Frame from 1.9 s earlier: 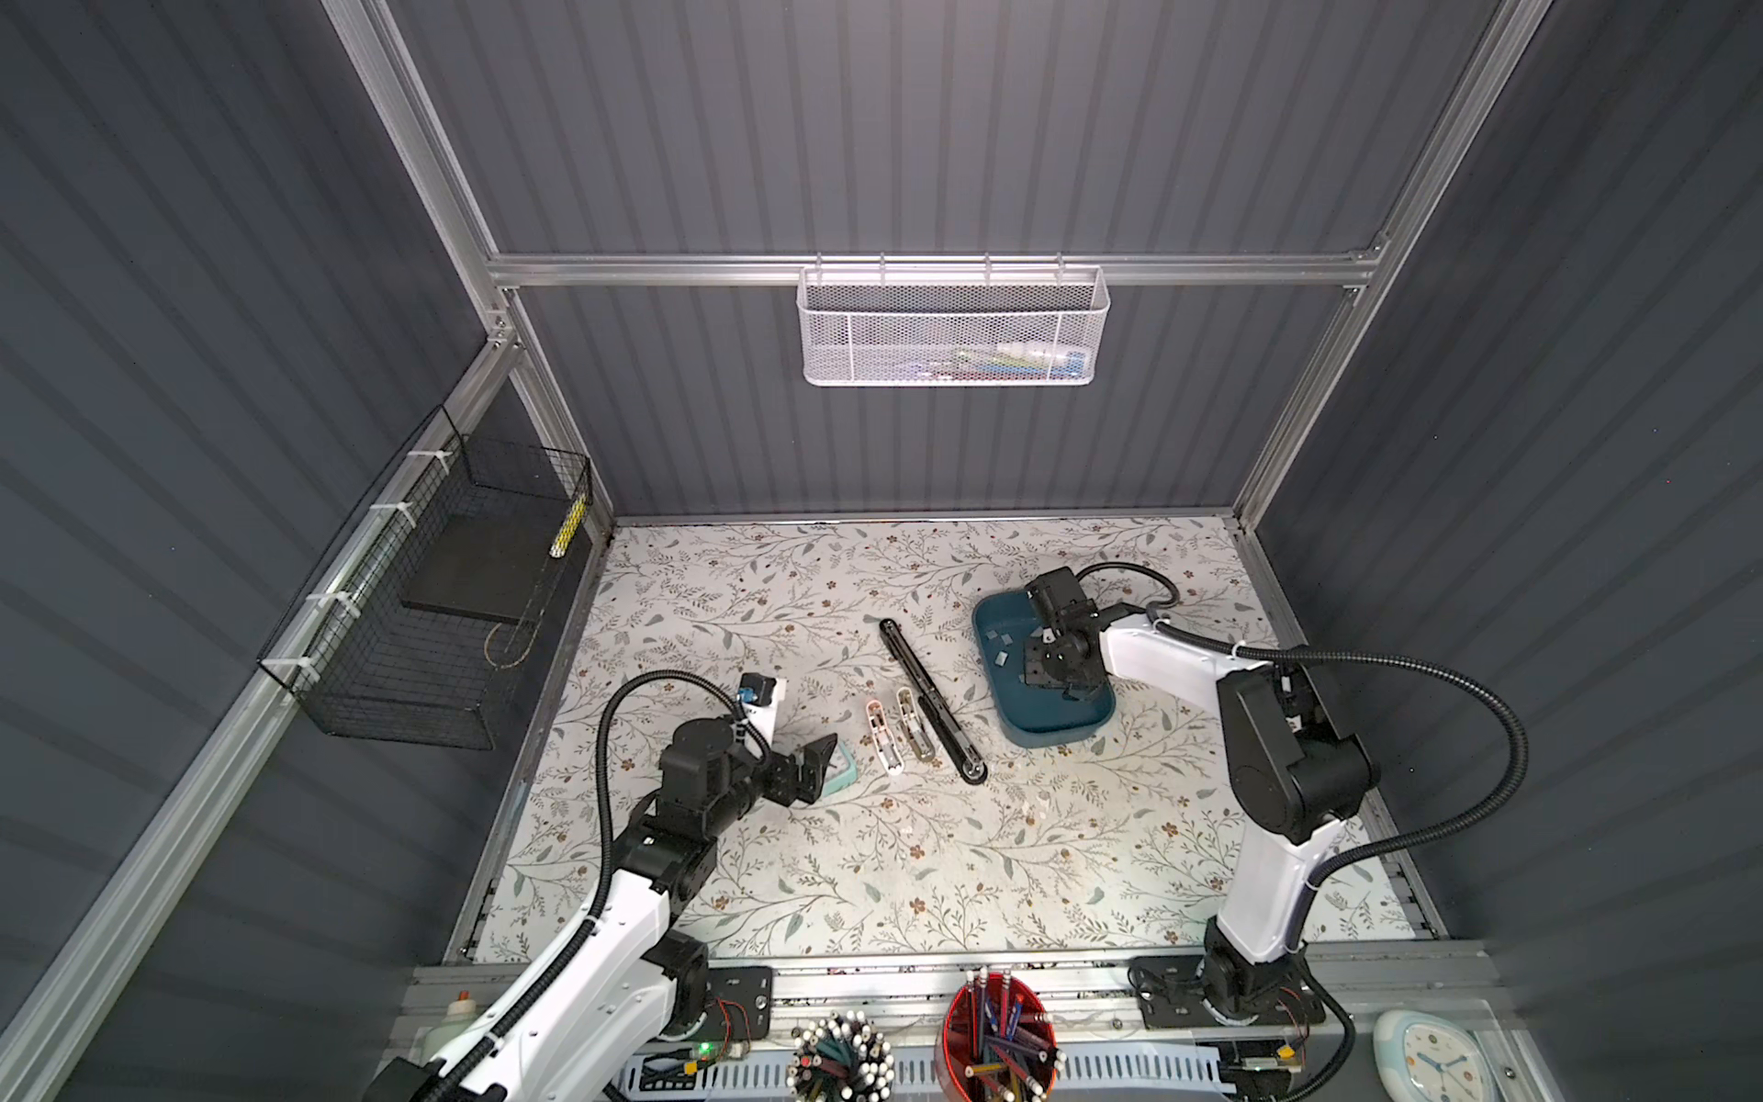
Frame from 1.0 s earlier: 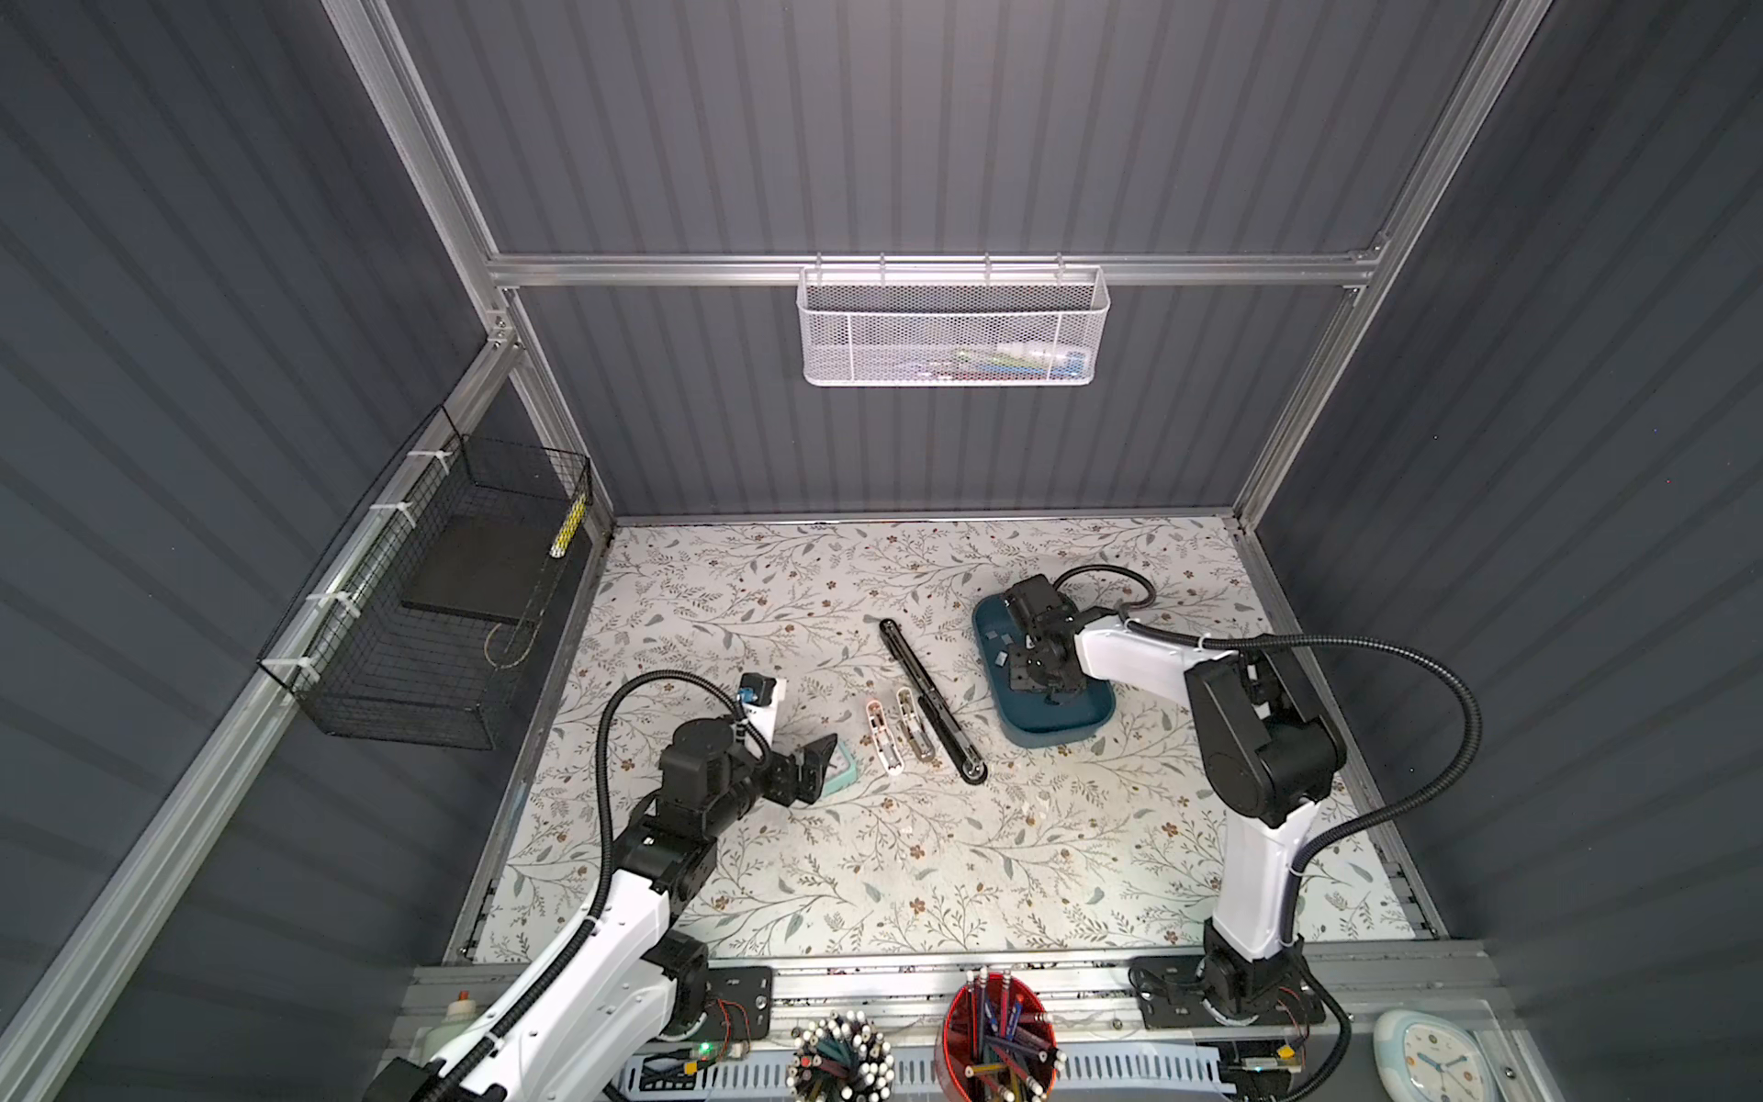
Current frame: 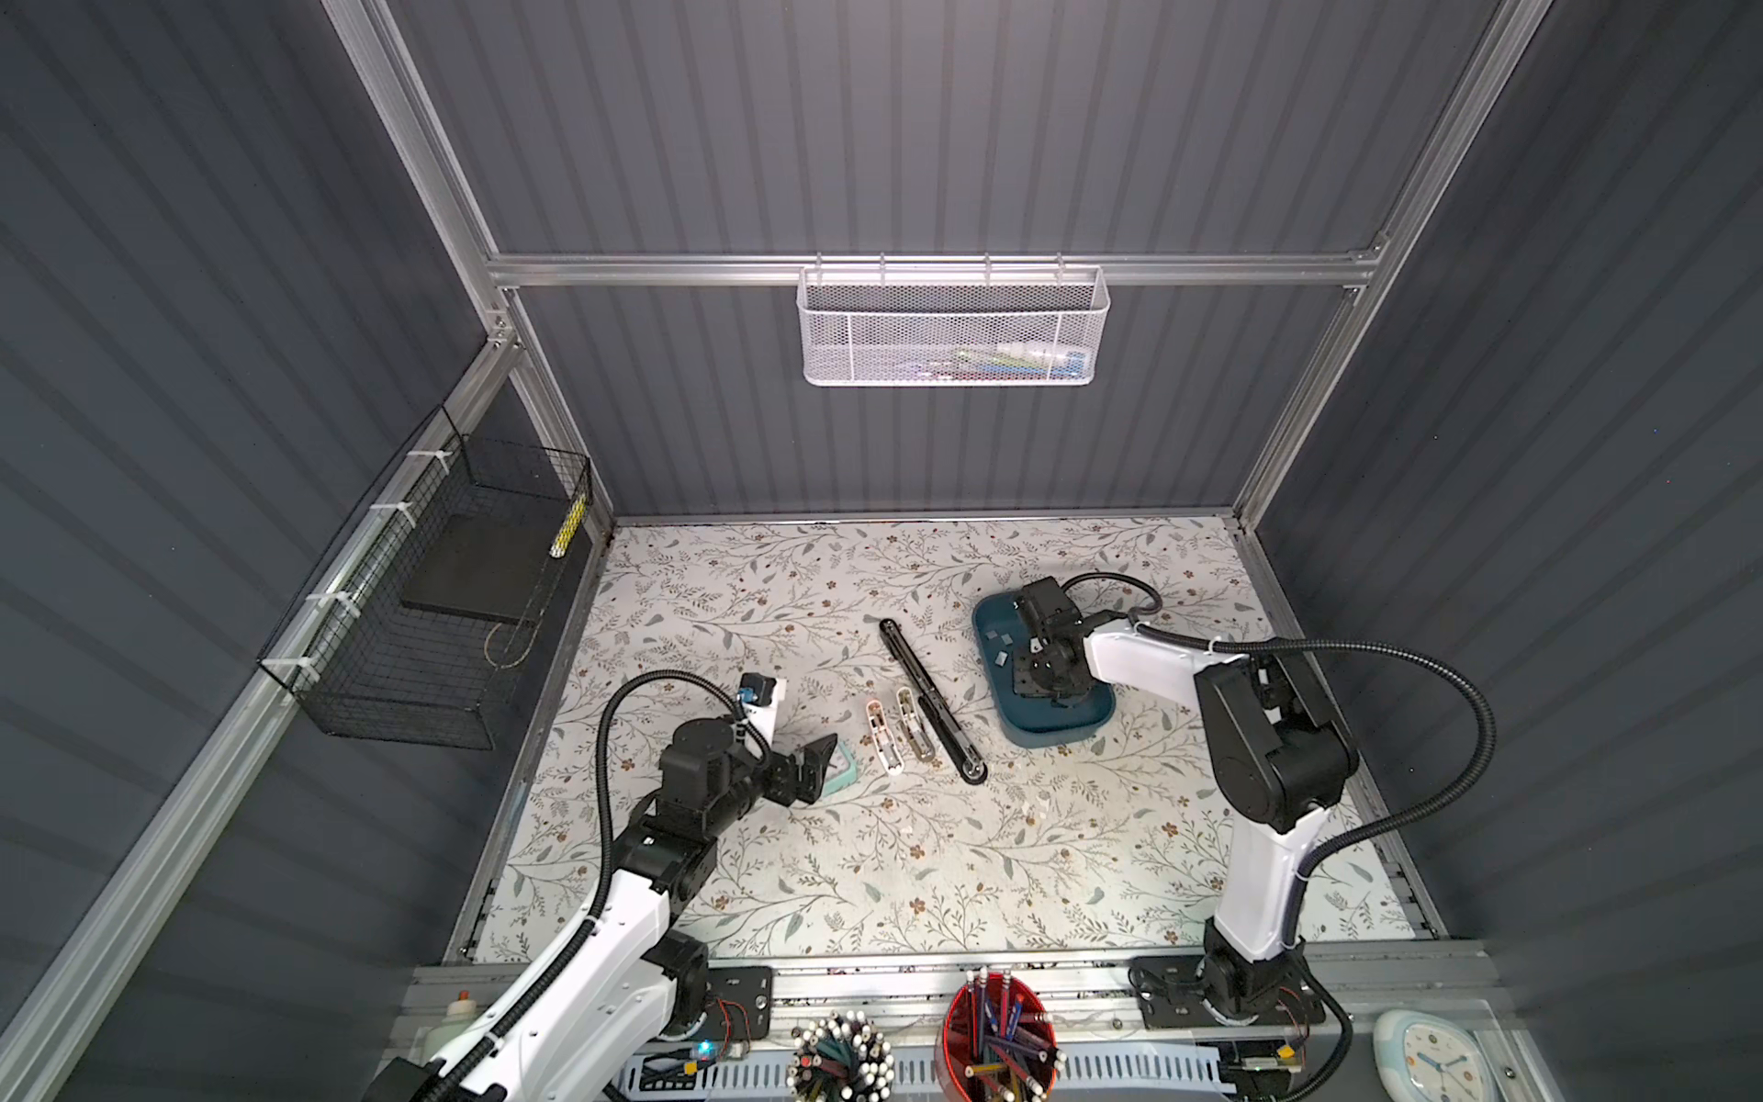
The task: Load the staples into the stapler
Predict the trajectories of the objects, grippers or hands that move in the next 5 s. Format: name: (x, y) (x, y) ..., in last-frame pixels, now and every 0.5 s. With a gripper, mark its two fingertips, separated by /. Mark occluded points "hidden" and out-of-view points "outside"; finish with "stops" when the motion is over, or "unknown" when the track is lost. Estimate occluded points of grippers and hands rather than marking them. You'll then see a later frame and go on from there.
robot's right gripper: (1029, 683)/(1041, 683) (1030, 680)/(1037, 681) (1030, 646)/(1037, 646) (979, 664)/(985, 662) (918, 707)/(924, 704) (913, 736)/(918, 733) stops

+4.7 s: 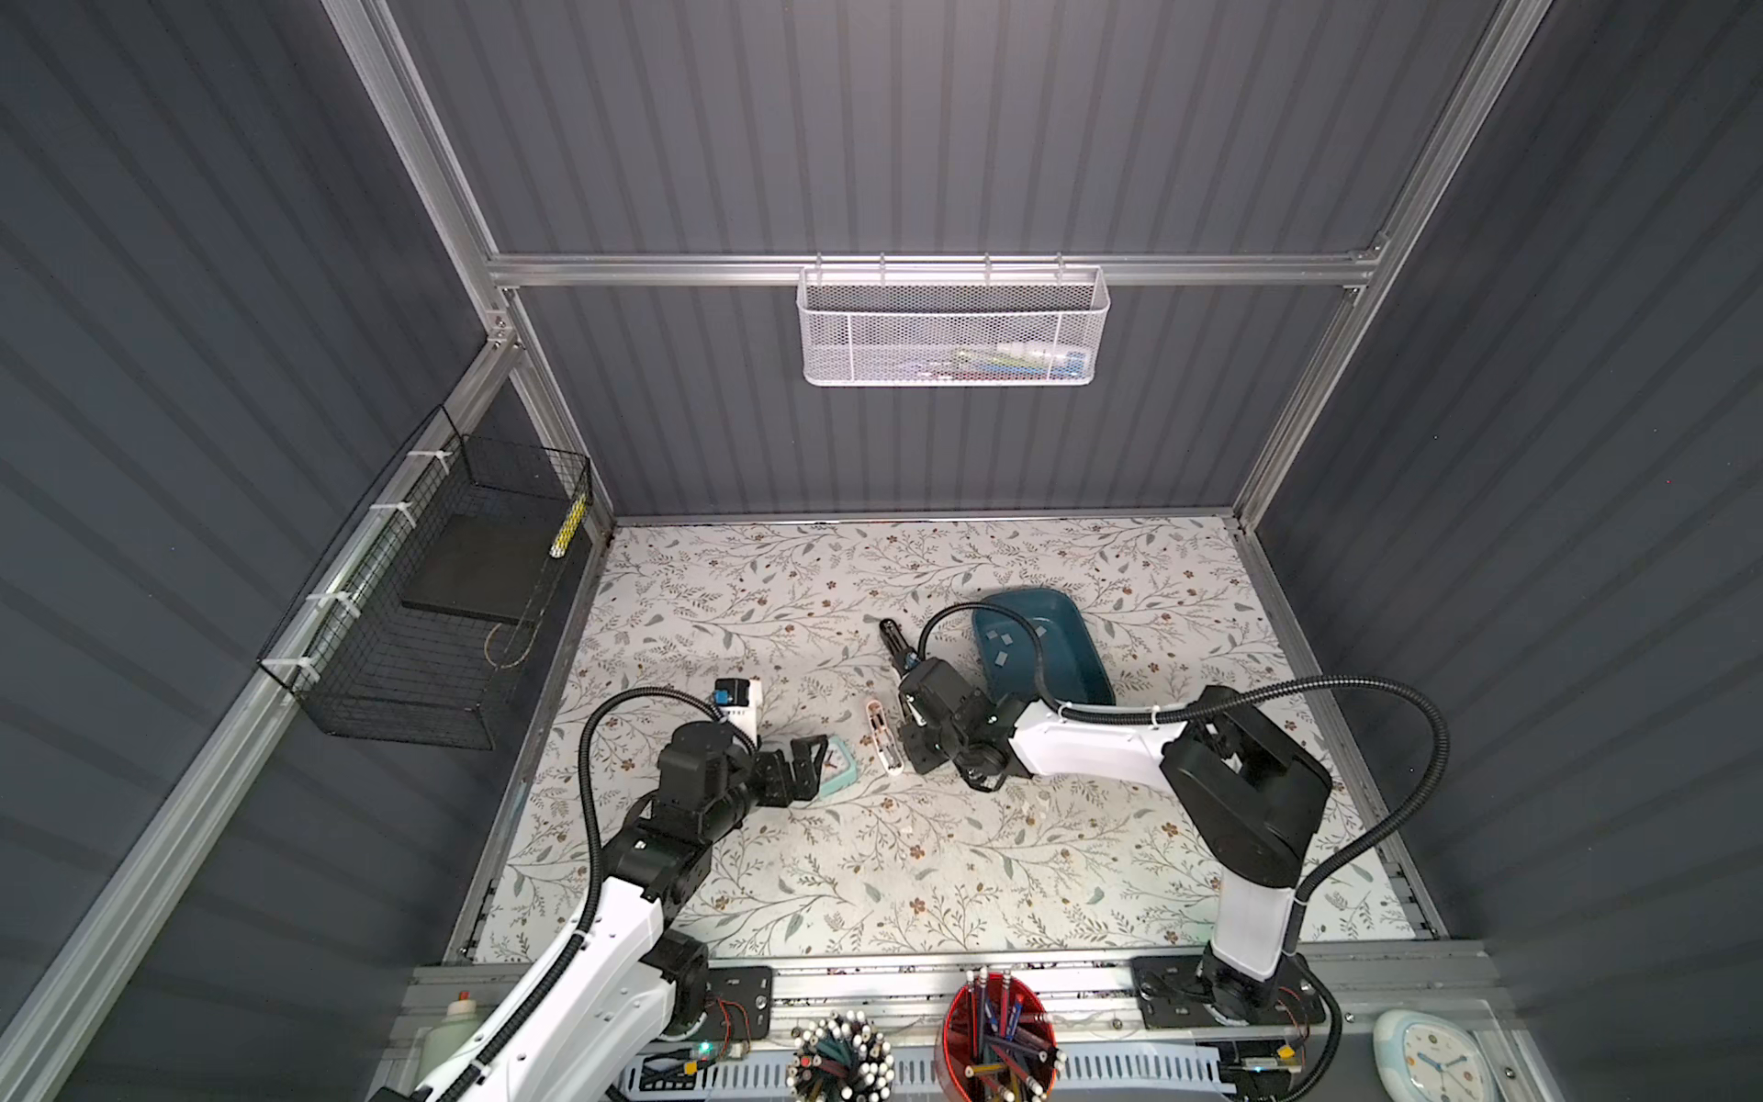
robot's right gripper: (911, 732)/(917, 728) (911, 732)/(917, 729) (915, 736)/(920, 733) (914, 740)/(928, 733) (914, 750)/(931, 741) (915, 754)/(934, 744) (913, 732)/(933, 722) (925, 736)/(935, 732) (930, 742)/(933, 741) (932, 732)/(934, 731) (1021, 648)/(1023, 648)

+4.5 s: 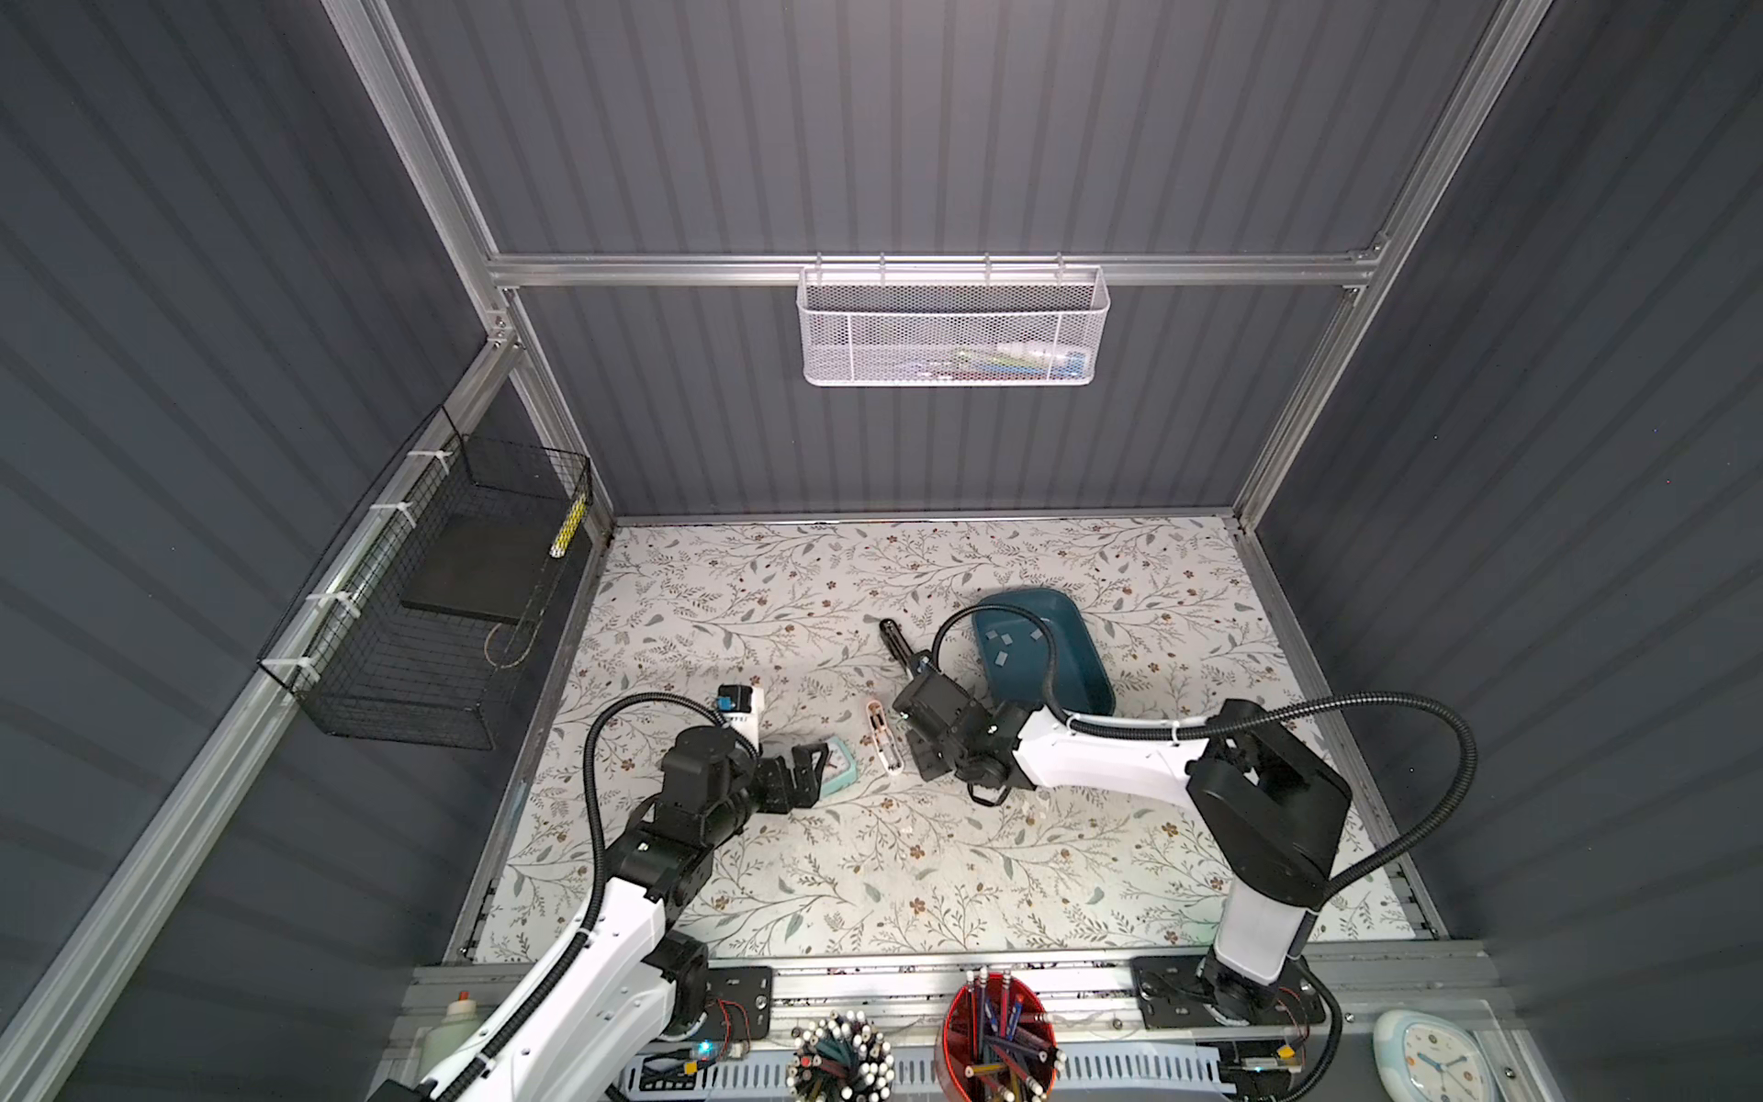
robot's left gripper: (763, 748)/(825, 749) (764, 746)/(826, 747) (790, 642)/(853, 651) (802, 636)/(863, 649) (856, 640)/(909, 667) (854, 641)/(914, 670) (775, 675)/(840, 687) stops
robot's right gripper: (932, 732)/(934, 731) (1021, 648)/(1023, 648) (1053, 629)/(1058, 628) (1036, 658)/(1052, 653) (1037, 659)/(1047, 660) (1028, 644)/(1048, 647) (994, 637)/(1015, 638) (997, 655)/(1017, 654) stops

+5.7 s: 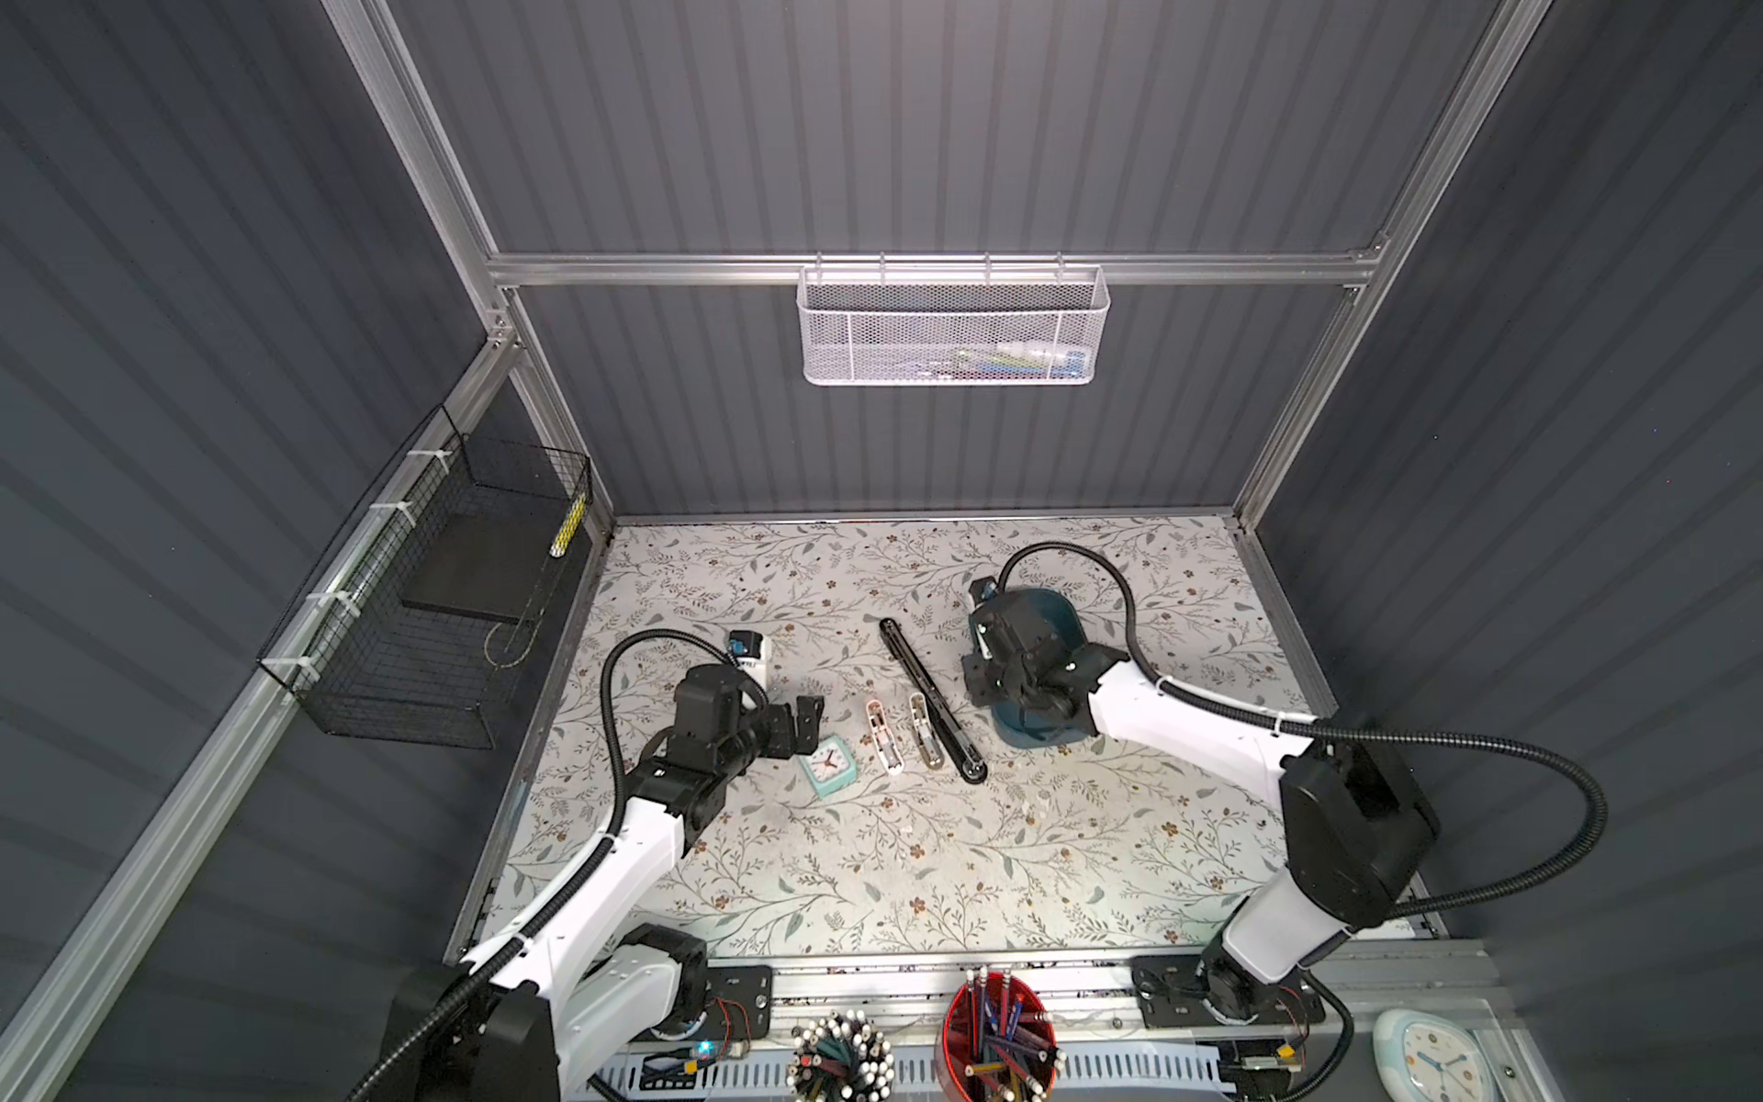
robot's left gripper: (755, 698)/(821, 702) (762, 717)/(826, 725) (766, 712)/(829, 721) (781, 716)/(840, 729) stops
robot's right gripper: (976, 662)/(982, 660) (941, 701)/(947, 698) (922, 726)/(928, 723) (923, 733)/(929, 730) (923, 739)/(929, 736) (921, 738)/(927, 735) (926, 738)/(932, 734) (927, 738)/(933, 735) (925, 740)/(935, 735) (925, 746)/(943, 737) (924, 717)/(944, 707)

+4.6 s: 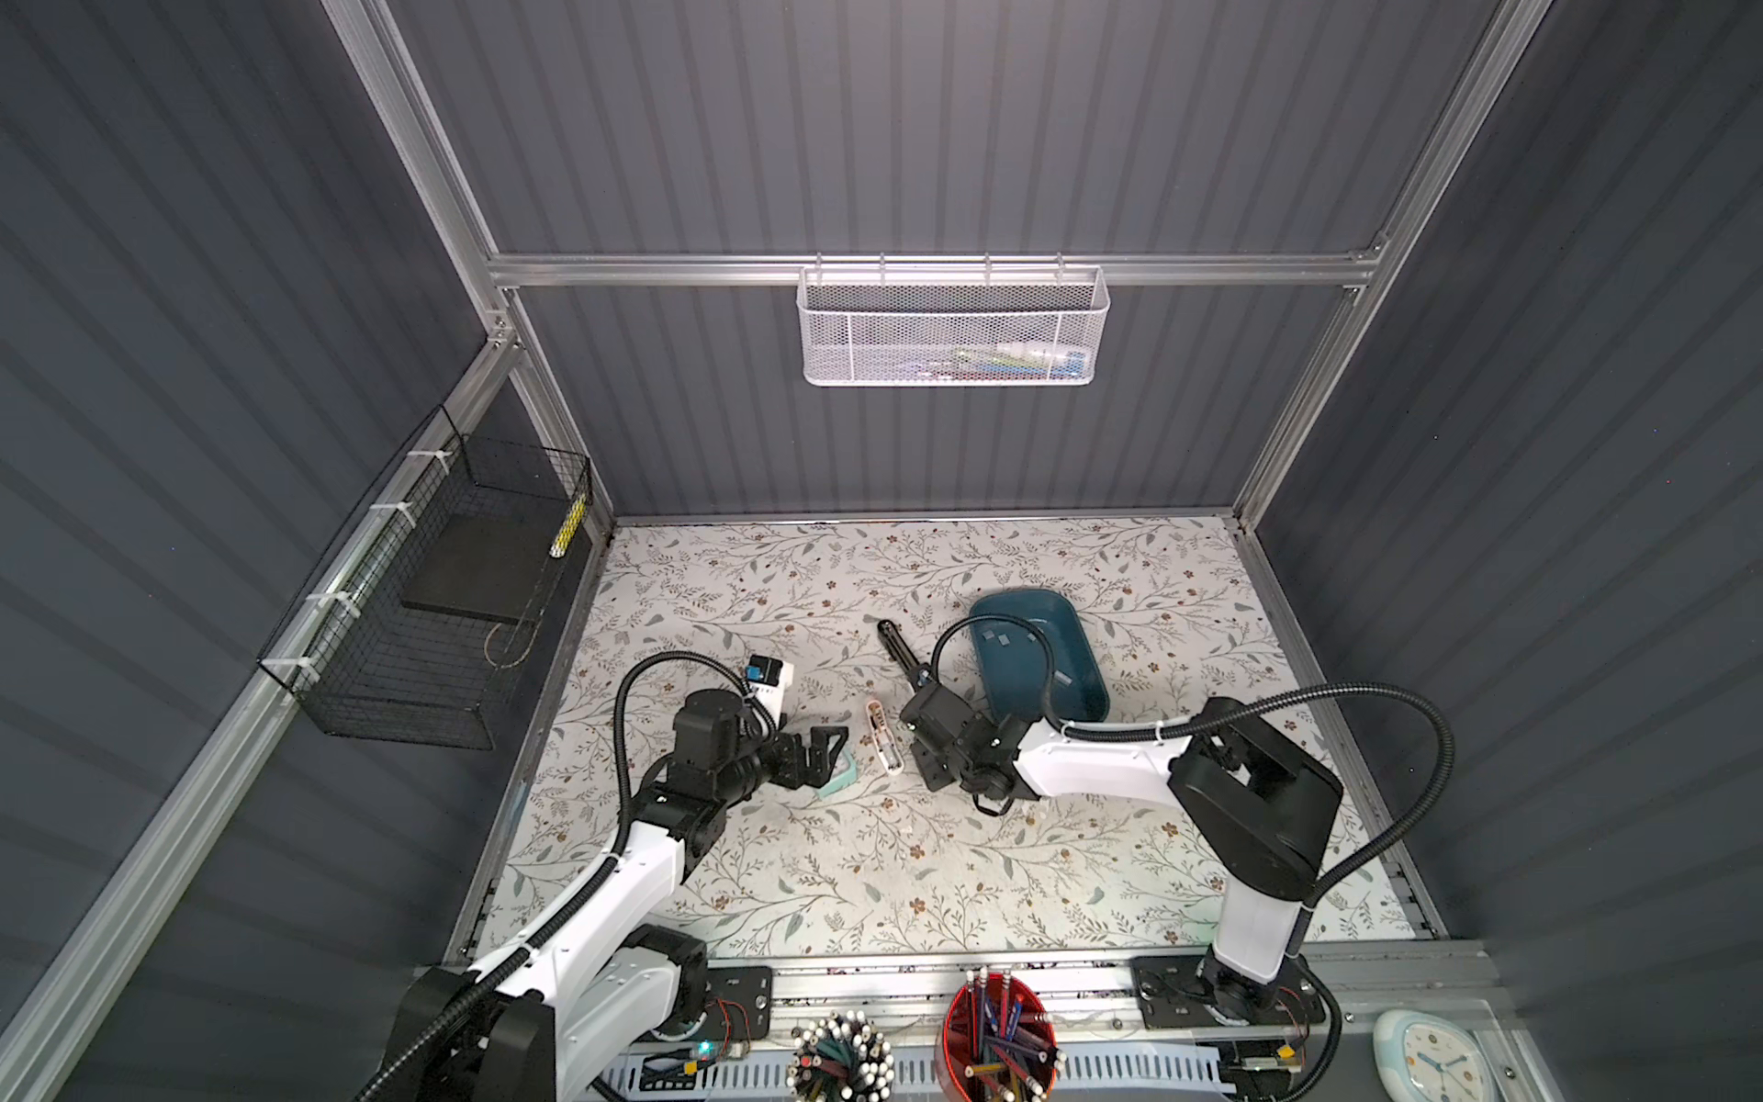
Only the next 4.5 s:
robot's right gripper: (925, 745)/(945, 735) (935, 707)/(956, 698) (1040, 616)/(1066, 619) (1030, 619)/(1052, 625) (1026, 628)/(1047, 633) (1023, 625)/(1042, 629) stops

